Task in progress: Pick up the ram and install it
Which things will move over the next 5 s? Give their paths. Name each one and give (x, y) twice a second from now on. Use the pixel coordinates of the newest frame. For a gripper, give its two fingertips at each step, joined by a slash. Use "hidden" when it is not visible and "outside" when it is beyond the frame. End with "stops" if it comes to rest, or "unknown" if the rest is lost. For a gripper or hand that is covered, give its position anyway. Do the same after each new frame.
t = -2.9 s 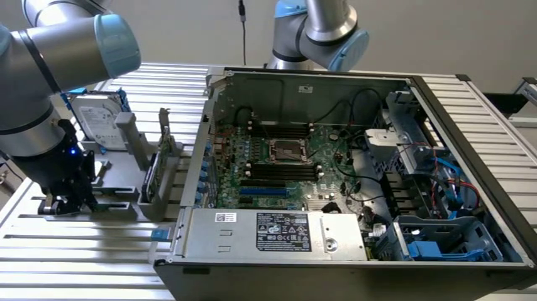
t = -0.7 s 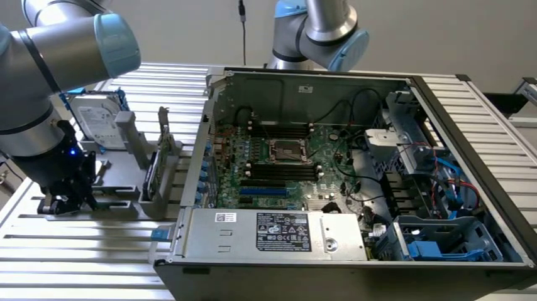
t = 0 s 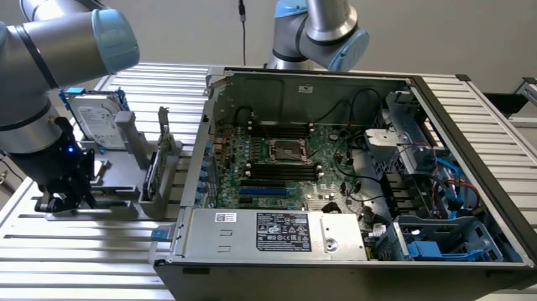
green RAM stick: (88, 204) (85, 199) (82, 193) (79, 186) (82, 178) (86, 170) (89, 160) (94, 150) (100, 139) (107, 126) (115, 113)
gripper: (88, 205)/(87, 207) (85, 202)/(85, 203) (80, 195)/(79, 196) (76, 187)/(75, 189) (78, 179)/(77, 180) (83, 170)/(82, 172) (89, 160)/(88, 162) (95, 150)/(94, 151) (101, 138)/(100, 140) (108, 126)/(107, 128) (116, 112)/(115, 114)

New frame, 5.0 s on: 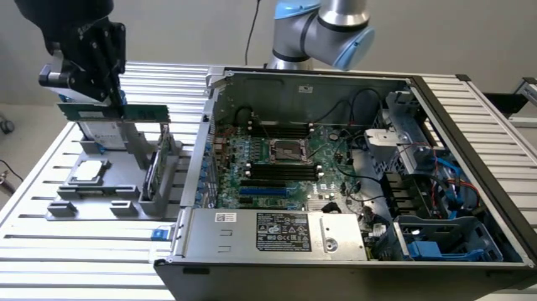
green RAM stick: (115, 113) (132, 109) (149, 105) (165, 100) (182, 99) (199, 100) (216, 101) (233, 102) (250, 104) (265, 108) (276, 112)
gripper: (116, 112)/(115, 114) (130, 102)/(129, 104) (148, 98)/(147, 100) (166, 98)/(166, 99) (185, 97)/(184, 99) (204, 97)/(203, 98) (220, 97)/(220, 99) (234, 98)/(234, 100) (249, 102)/(249, 103) (264, 106)/(264, 108) (277, 111)/(277, 112)

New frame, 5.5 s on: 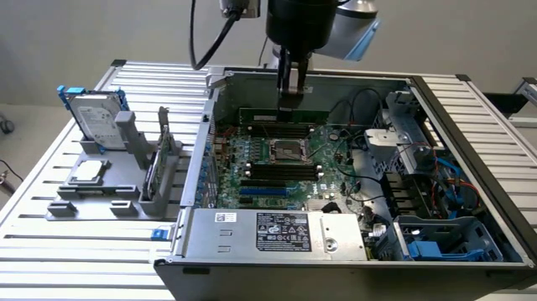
green RAM stick: (284, 116) (286, 118) (288, 120) (288, 122) (288, 123) (288, 124) (288, 125) stops
gripper: (284, 115)/(284, 117) (286, 117)/(286, 119) (287, 119)/(287, 120) (287, 121)/(287, 122) (287, 122)/(287, 124) (287, 123)/(287, 125) stops

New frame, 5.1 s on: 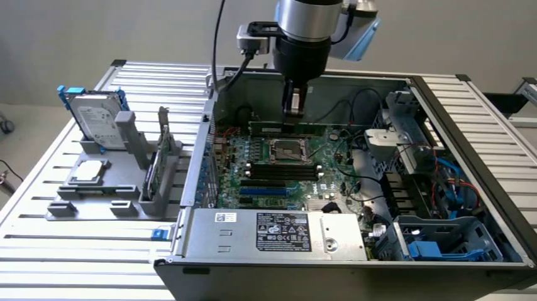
green RAM stick: (288, 129) (287, 133) (287, 138) (287, 142) (286, 146) (285, 151) (285, 154) (285, 158) (285, 161) stops
gripper: (287, 128)/(287, 129) (286, 132)/(286, 134) (285, 137)/(285, 139) (285, 142)/(285, 143) (284, 146)/(284, 147) (284, 149)/(284, 151) (283, 153)/(283, 155) (283, 156)/(284, 158) (284, 160)/(284, 161) stops

